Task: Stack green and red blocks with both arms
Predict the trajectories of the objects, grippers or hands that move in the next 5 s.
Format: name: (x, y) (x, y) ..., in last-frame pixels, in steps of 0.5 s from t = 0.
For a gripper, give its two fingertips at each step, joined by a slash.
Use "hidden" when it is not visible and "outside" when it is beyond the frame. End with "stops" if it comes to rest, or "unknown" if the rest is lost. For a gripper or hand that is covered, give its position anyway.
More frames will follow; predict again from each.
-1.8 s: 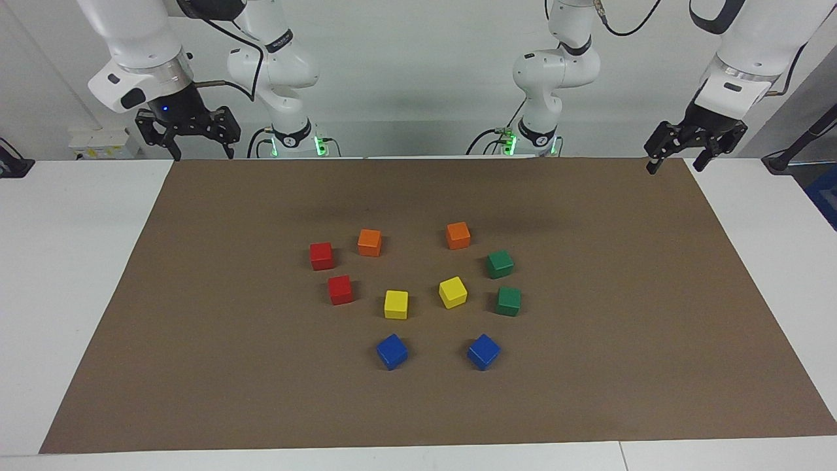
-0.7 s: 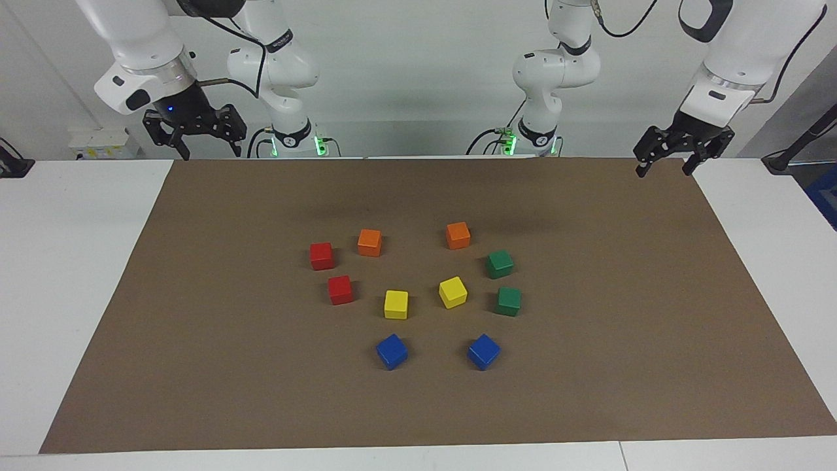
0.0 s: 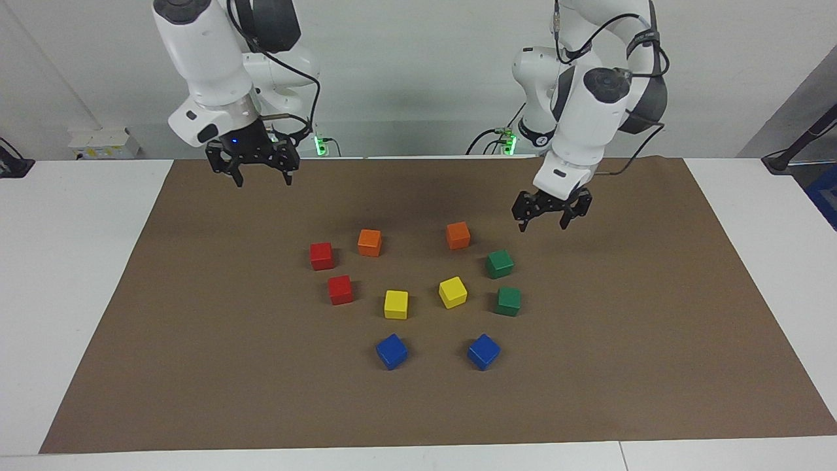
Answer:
red block: (322, 256) (322, 256) (322, 256) (322, 256) (322, 256) (321, 256) (288, 266) (243, 284) (235, 290) stops
green block: (498, 264) (498, 264) (498, 264) (498, 264) (504, 267) (563, 261) (641, 252) (657, 257) (648, 264) stops
robot's left gripper: (525, 228)/(563, 226) (490, 259)/(524, 254) (477, 267)/(509, 259) (479, 267)/(508, 260) (485, 268)/(503, 262) (535, 264)/(553, 259) (637, 248)/(656, 245) (642, 255)/(661, 253) (634, 265)/(652, 263) (634, 265)/(653, 264) (644, 256)/(678, 255)
robot's right gripper: (241, 183)/(286, 181) (276, 228)/(317, 227) (286, 246)/(324, 244) (298, 254)/(334, 254) (302, 258)/(337, 258) (306, 260)/(335, 260) (284, 266)/(306, 265) (227, 285)/(249, 285) (222, 293)/(244, 293) (216, 291)/(248, 291) (212, 257)/(254, 256)

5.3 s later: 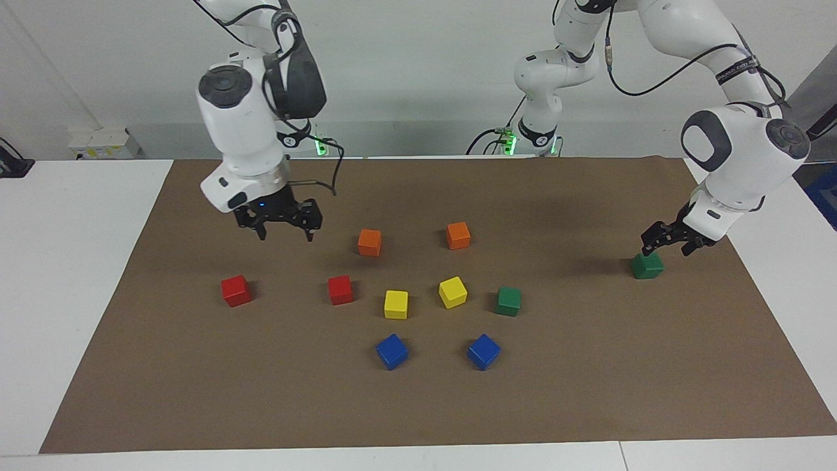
red block: (340, 289) (340, 289) (340, 289) (340, 289) (340, 289) (339, 289) (329, 288) (290, 280) (239, 280) (230, 281) (229, 280)
green block: (507, 301) (507, 301) (507, 301) (507, 301) (507, 302) (505, 302) (508, 300) (552, 294) (644, 263) (675, 254) (671, 259)
robot's left gripper: (648, 253)/(684, 252) (586, 267)/(626, 270) (526, 294)/(565, 302) (502, 298)/(539, 308) (483, 297)/(519, 308) (483, 293)/(517, 305) (492, 298)/(512, 305) (547, 291)/(570, 296) (633, 256)/(655, 258) (661, 254)/(681, 253) (655, 260)/(675, 259)
robot's right gripper: (266, 237)/(310, 238) (322, 257)/(363, 257) (320, 276)/(360, 274) (317, 282)/(356, 276) (321, 289)/(358, 283) (326, 293)/(356, 288) (320, 292)/(341, 289) (272, 279)/(297, 276) (224, 285)/(250, 277) (220, 290)/(244, 281) (219, 288)/(242, 279)

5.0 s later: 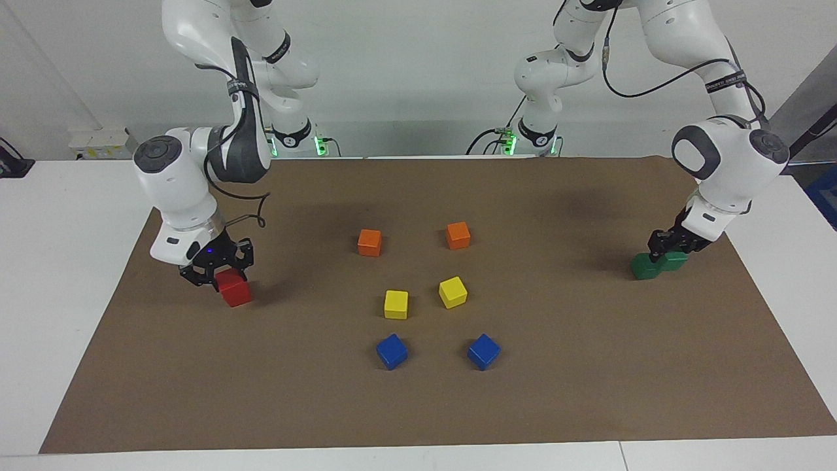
robot's left gripper: (655, 260)/(675, 258) (651, 262)/(670, 261) (648, 262)/(667, 261) (643, 260)/(676, 258) (671, 252)/(707, 250) (689, 221)/(728, 219) (671, 184)/(711, 181) (662, 173)/(701, 169) (653, 174)/(694, 169) stops
robot's right gripper: (219, 288)/(242, 279) (214, 285)/(238, 277) (215, 283)/(238, 275) (217, 281)/(240, 273) (218, 280)/(240, 272) (216, 282)/(239, 274) (214, 282)/(237, 274) (214, 281)/(237, 274) (214, 281)/(237, 274) (204, 281)/(244, 268) (190, 264)/(233, 254)

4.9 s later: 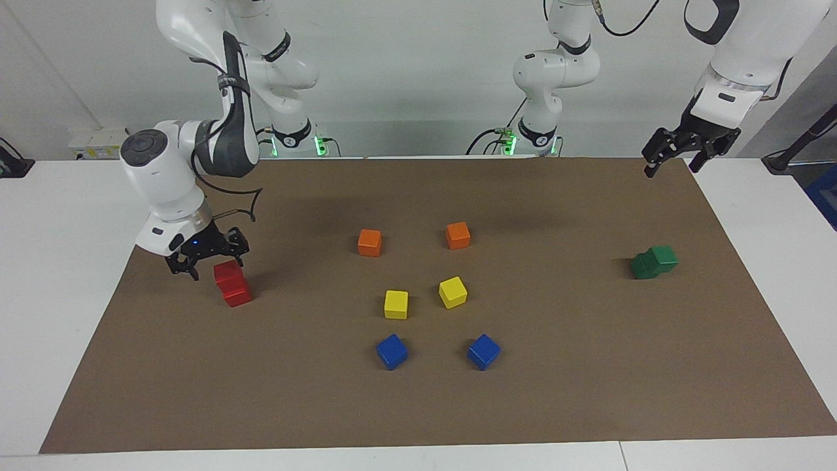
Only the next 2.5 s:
robot's right gripper: (198, 277)/(239, 265) (201, 201)/(248, 197) (184, 162)/(234, 159) (183, 172)/(233, 169) (191, 178)/(239, 175) (191, 190)/(238, 186)

